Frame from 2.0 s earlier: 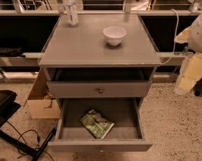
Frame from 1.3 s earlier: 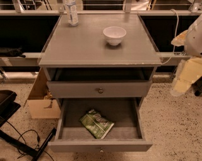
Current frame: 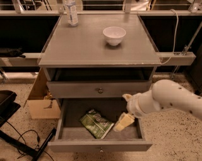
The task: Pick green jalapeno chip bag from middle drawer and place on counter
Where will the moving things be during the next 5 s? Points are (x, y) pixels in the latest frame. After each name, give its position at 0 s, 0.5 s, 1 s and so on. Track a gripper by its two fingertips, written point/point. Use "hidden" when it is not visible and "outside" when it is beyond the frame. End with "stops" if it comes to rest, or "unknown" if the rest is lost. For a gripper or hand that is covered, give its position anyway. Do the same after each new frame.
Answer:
robot gripper with yellow fingers: (116, 130)/(123, 96) (108, 127)/(119, 95) (105, 127)/(116, 96) (101, 134)/(110, 104) (96, 134)/(105, 107) (92, 132)/(101, 108) (89, 131)/(97, 110) (89, 125)/(93, 116) (88, 126)/(93, 116) (88, 129)/(95, 112) (89, 134)/(98, 108)

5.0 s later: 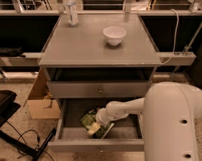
green jalapeno chip bag: (97, 124) (96, 124) (95, 124) (95, 123) (99, 119) (107, 97) (115, 74) (101, 49) (74, 32) (58, 26) (54, 30)
robot gripper with yellow fingers: (89, 134)/(98, 108) (89, 134)/(96, 111) (89, 130)/(95, 115) (92, 126)/(96, 116) (99, 123)/(102, 114) (107, 101)/(110, 89) (116, 79)/(118, 64) (102, 56)/(105, 38) (77, 39)/(79, 20) (60, 33)/(62, 16) (56, 36)/(58, 23)

